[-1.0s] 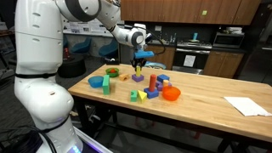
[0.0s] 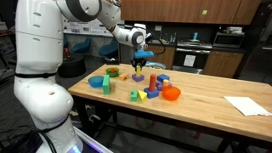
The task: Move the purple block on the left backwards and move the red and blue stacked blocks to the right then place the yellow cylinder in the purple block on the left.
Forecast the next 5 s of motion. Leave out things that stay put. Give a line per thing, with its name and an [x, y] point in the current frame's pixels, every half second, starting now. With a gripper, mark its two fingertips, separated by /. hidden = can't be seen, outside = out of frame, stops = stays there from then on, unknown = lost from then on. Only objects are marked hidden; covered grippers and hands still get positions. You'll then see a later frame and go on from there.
yellow cylinder: [138, 71] [139, 73] [141, 74] stops
gripper: [140, 71]/[136, 71] [141, 71]/[137, 71] [143, 75]/[139, 75] [144, 76]/[140, 75] [146, 76]/[140, 76] [150, 77]/[140, 76] [148, 76]/[138, 75] [145, 72]/[134, 72] [146, 67]/[135, 68] [147, 67]/[136, 68] [146, 68]/[134, 70]

